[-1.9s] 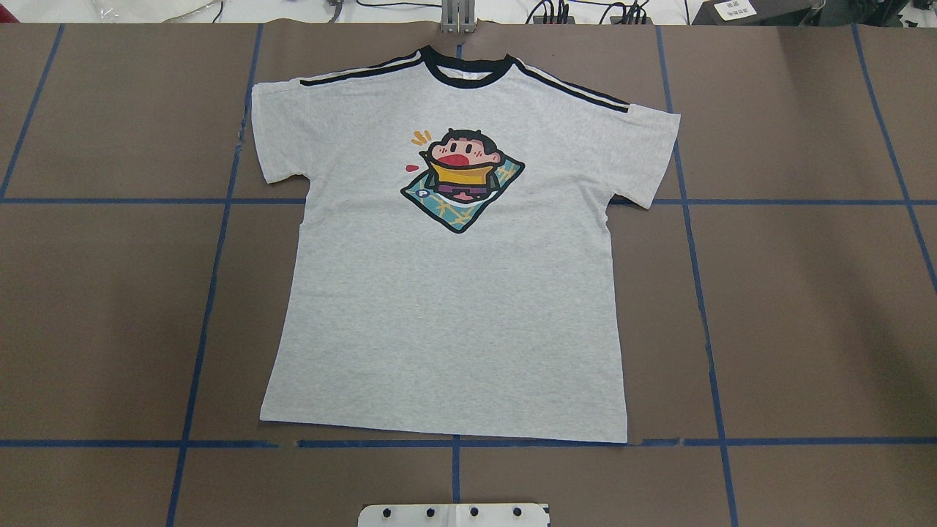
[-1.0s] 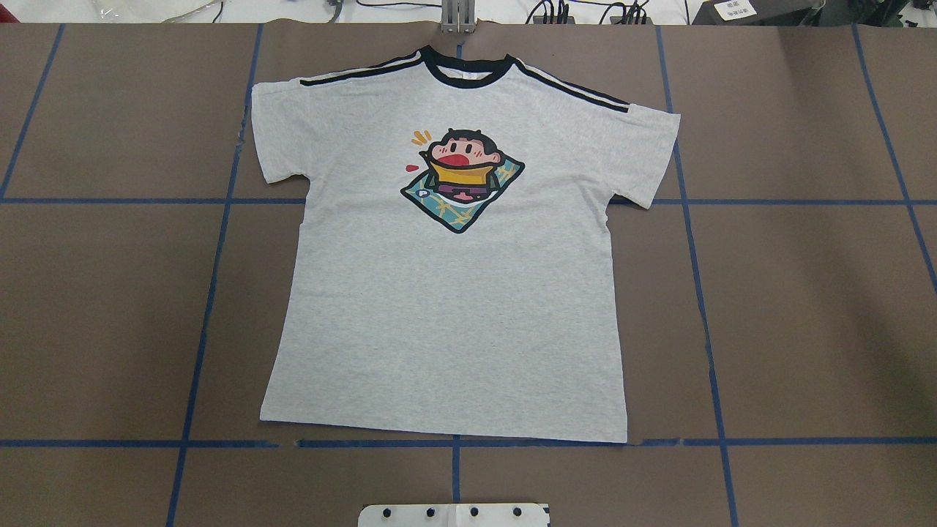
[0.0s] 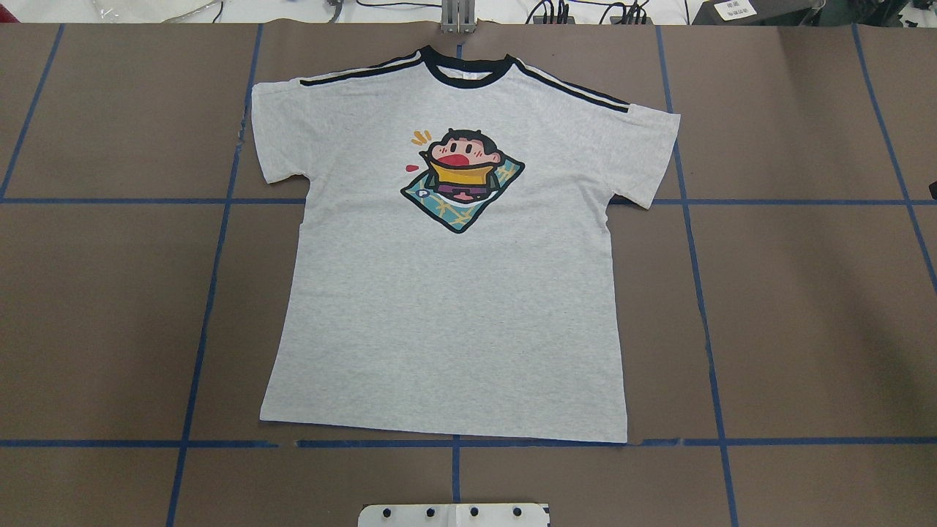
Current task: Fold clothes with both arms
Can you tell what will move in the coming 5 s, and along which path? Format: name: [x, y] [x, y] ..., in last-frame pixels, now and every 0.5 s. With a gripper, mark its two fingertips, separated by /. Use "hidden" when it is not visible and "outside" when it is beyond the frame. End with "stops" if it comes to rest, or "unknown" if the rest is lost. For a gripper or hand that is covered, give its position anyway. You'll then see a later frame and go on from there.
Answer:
robot's right gripper: [935, 195]/outside [936, 195]/outside [925, 196]/outside [848, 167]/[907, 174] [742, 117]/[794, 123] [682, 98]/[726, 109] [659, 93]/[700, 107] [656, 107]/[691, 120] [662, 113]/[687, 122] [673, 117]/[673, 117] [617, 104]/[618, 104]

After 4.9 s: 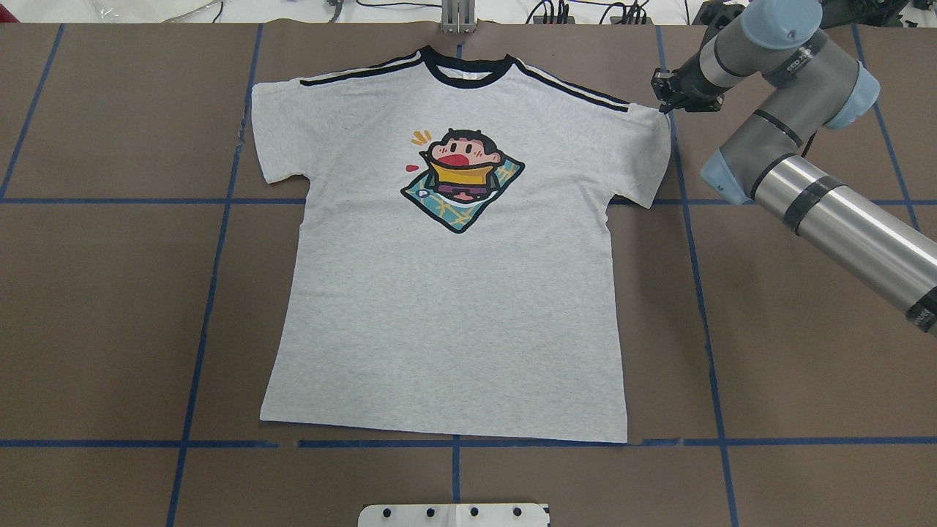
robot's left gripper: outside outside outside outside outside/[46, 73] [190, 99]/[233, 98] [225, 88]/[267, 87] [243, 99]/[269, 99] [251, 100]/[267, 100] [265, 95]/[265, 95] [318, 87]/[318, 87]
robot's right gripper: [644, 104]/[644, 104] [551, 100]/[552, 100] [547, 85]/[548, 85] [526, 74]/[552, 85] [531, 67]/[576, 88] [583, 85]/[629, 110] [636, 114]/[682, 140] [657, 126]/[701, 151] [660, 127]/[705, 152] stops

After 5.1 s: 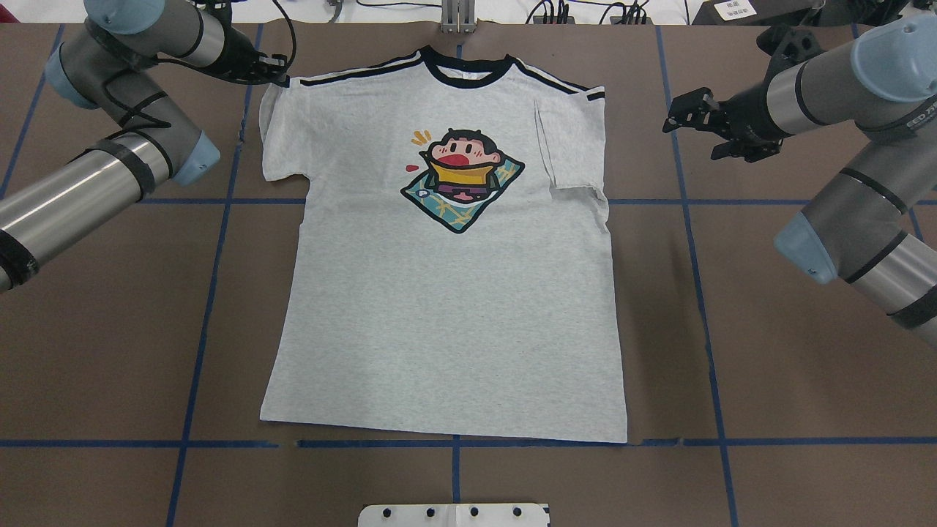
robot's left gripper: [342, 90]/[342, 90] [382, 91]/[383, 91] [379, 90]/[386, 89] [369, 85]/[405, 79] [352, 115]/[398, 105] [305, 168]/[353, 160] [274, 200]/[323, 194] [284, 210]/[333, 205] stops
robot's right gripper: [667, 129]/[711, 154] [666, 131]/[710, 156] [663, 131]/[707, 155] [655, 134]/[700, 160] [621, 206]/[673, 234] [606, 308]/[660, 343] [598, 381]/[646, 423] [597, 398]/[640, 438] [598, 411]/[640, 450] [604, 416]/[639, 450] [605, 421]/[637, 453]

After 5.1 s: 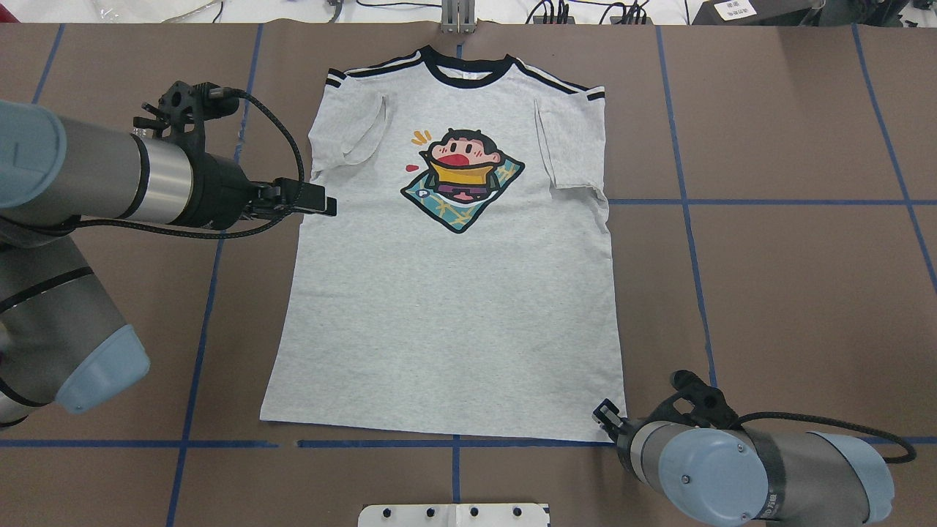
robot's left gripper: [285, 211]/[334, 207] [283, 213]/[332, 209] [292, 245]/[342, 234] [300, 359]/[350, 340] [275, 412]/[327, 389] [254, 413]/[306, 389] [244, 417]/[295, 394] [245, 423]/[292, 402] [256, 419]/[282, 407] [276, 412]/[276, 412] [287, 414]/[287, 414]
robot's right gripper: [606, 423]/[635, 452] [620, 438]/[620, 438] [613, 438]/[614, 439] [610, 445]/[610, 445] [612, 434]/[613, 434] [613, 427]/[614, 428] [614, 426]/[614, 426] [613, 426]/[613, 427] [613, 426]/[613, 427] [613, 425]/[614, 426] [631, 434]/[631, 435]

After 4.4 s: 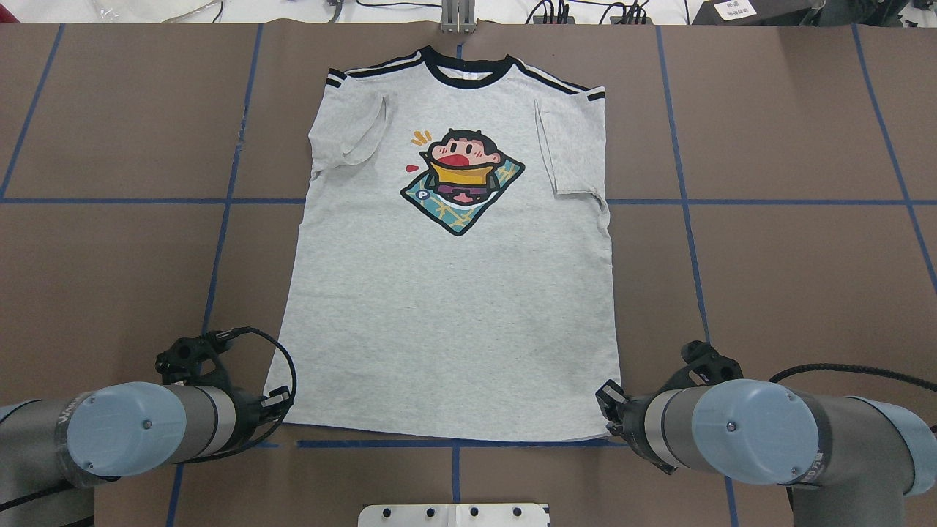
grey cartoon T-shirt: [452, 259] [460, 268] [468, 277] [470, 260] [467, 217] [466, 185] [466, 178] stops
robot's left gripper: [274, 412]/[275, 412] [285, 413]/[286, 413] [292, 424]/[293, 424] [299, 396]/[300, 396] [306, 252]/[307, 251] [290, 163]/[291, 163] [297, 119]/[297, 118] [316, 105]/[316, 105] [308, 103]/[316, 102] [287, 93]/[309, 90] [282, 101]/[306, 98]
robot's right gripper: [613, 426]/[614, 426] [626, 430]/[627, 430] [660, 459]/[661, 460] [662, 406]/[663, 406] [633, 251]/[633, 252] [633, 148]/[634, 149] [626, 118]/[627, 118] [614, 117]/[615, 117] [621, 105]/[627, 109] [609, 99]/[630, 112] [605, 191]/[629, 209]

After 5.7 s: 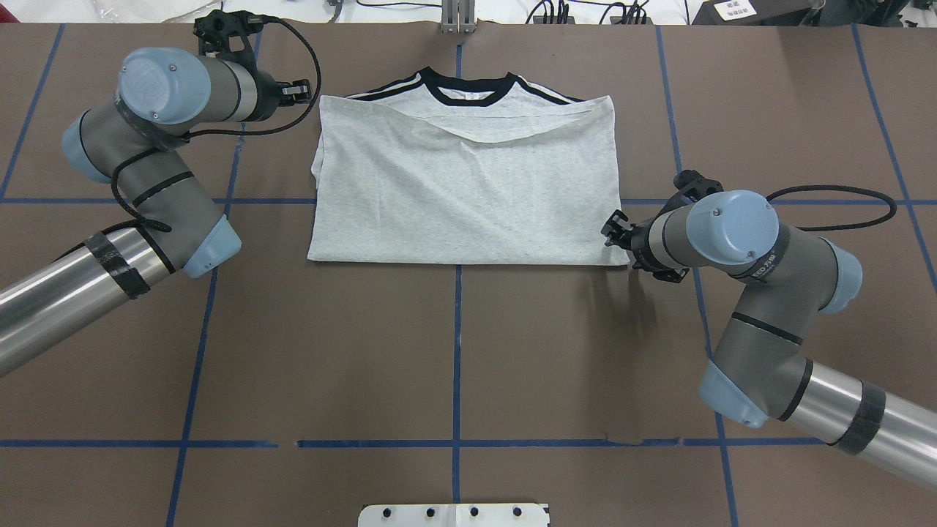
grey cartoon T-shirt: [466, 174] [466, 174] [466, 174] [486, 202] [530, 309] [551, 363] [555, 375] stops
robot's left gripper: [283, 101]/[308, 98] [283, 101]/[308, 97] [278, 103]/[304, 99] [289, 114]/[314, 109] [303, 133]/[329, 124] [320, 191]/[350, 177] [315, 290]/[362, 262] [331, 346]/[377, 324] [331, 357]/[376, 335] [339, 358]/[380, 338] [349, 356]/[373, 345]
robot's right gripper: [610, 241]/[635, 262] [608, 248]/[631, 267] [617, 257]/[617, 257] [633, 291]/[633, 291] [644, 439]/[644, 440] outside [622, 394]/[681, 439] [631, 283]/[686, 329] [634, 261]/[690, 300] stops

